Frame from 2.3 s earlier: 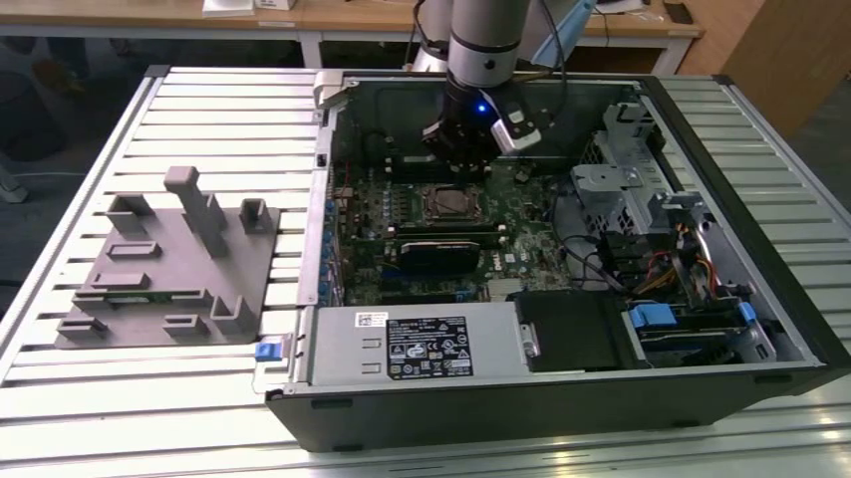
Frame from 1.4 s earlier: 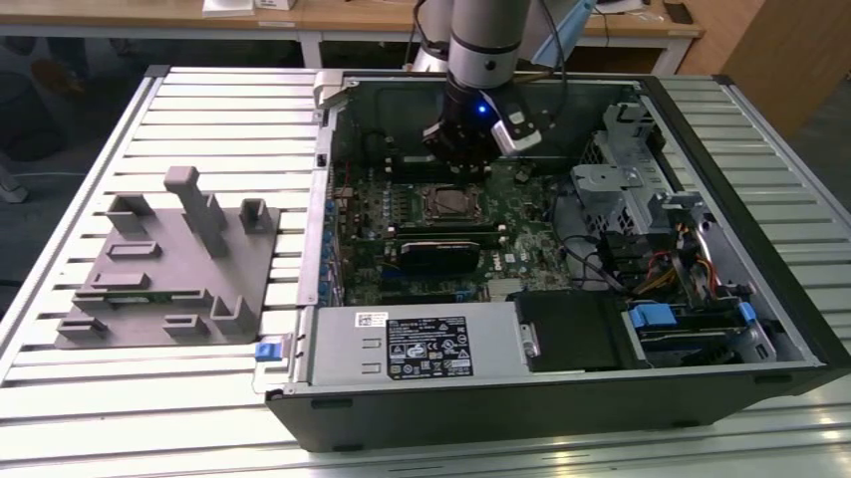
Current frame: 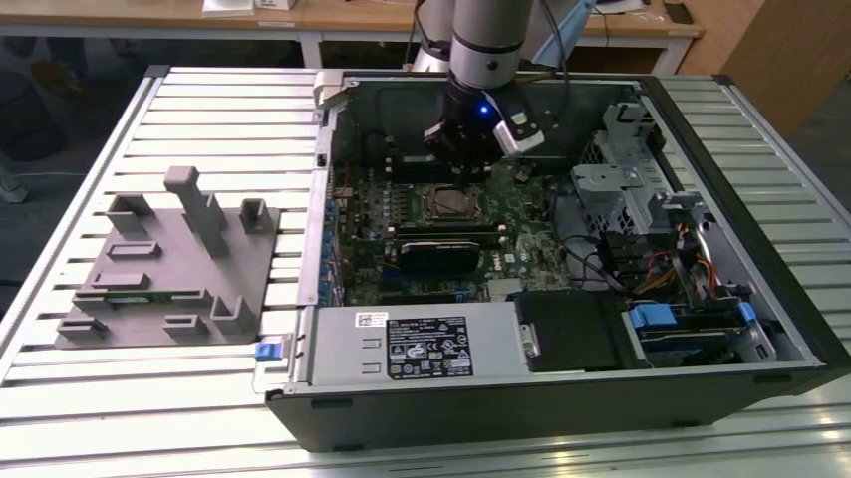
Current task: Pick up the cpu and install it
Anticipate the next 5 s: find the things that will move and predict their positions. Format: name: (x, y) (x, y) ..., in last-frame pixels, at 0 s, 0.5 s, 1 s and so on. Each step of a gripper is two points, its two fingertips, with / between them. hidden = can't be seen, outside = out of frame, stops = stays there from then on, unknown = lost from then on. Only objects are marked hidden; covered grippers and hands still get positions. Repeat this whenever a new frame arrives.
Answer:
gripper: (463, 188)/(463, 188) (464, 182)/(463, 182) (464, 177)/(464, 177) (465, 174)/(464, 174) (465, 169)/(465, 169) (466, 164)/(466, 165) (467, 162)/(467, 162) (468, 168)/(468, 168) (469, 176)/(469, 176) stops

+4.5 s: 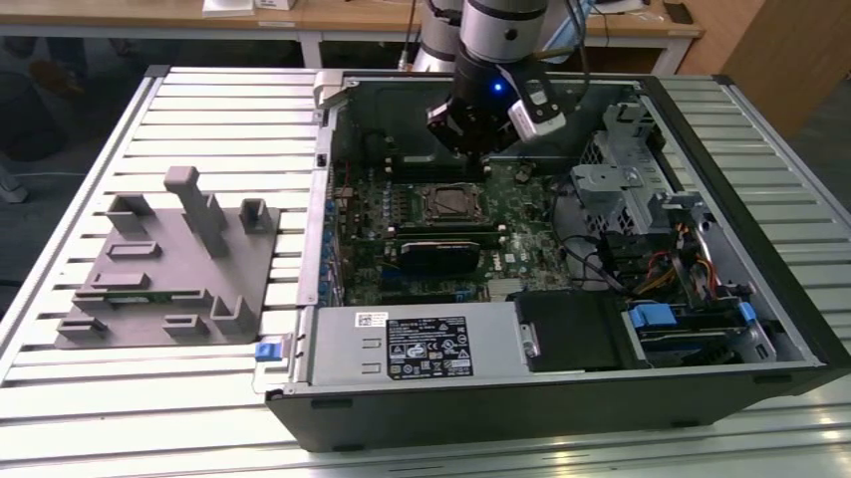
gripper: (468, 178)/(468, 178) (468, 181)/(468, 181) (470, 188)/(469, 188) (471, 197)/(471, 197) (472, 204)/(471, 204) (471, 207)/(470, 208) (465, 210)/(465, 210) (461, 211)/(460, 211) (454, 212)/(454, 212) (450, 214)/(450, 214) (445, 217)/(444, 217)

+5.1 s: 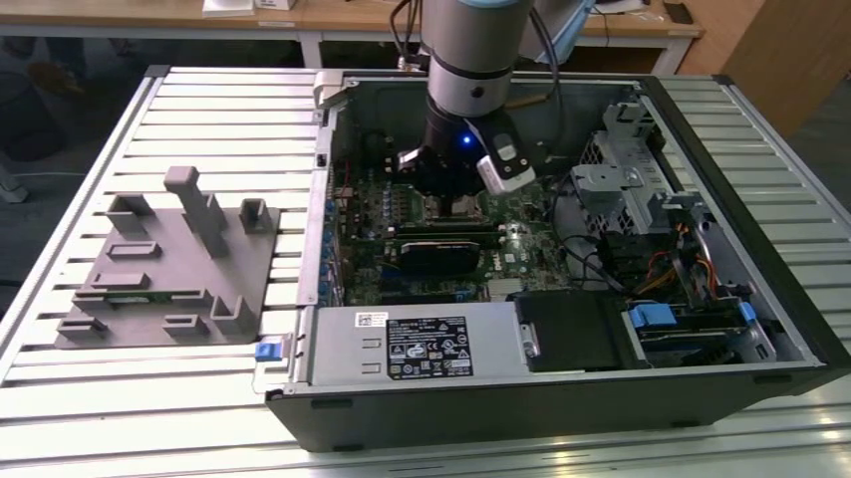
gripper: (444, 218)/(444, 218) (443, 221)/(443, 221) (443, 222)/(442, 222) (443, 221)/(442, 221) (442, 223)/(442, 223) (440, 223)/(440, 223) (436, 223)/(436, 223) (432, 224)/(432, 224) stops

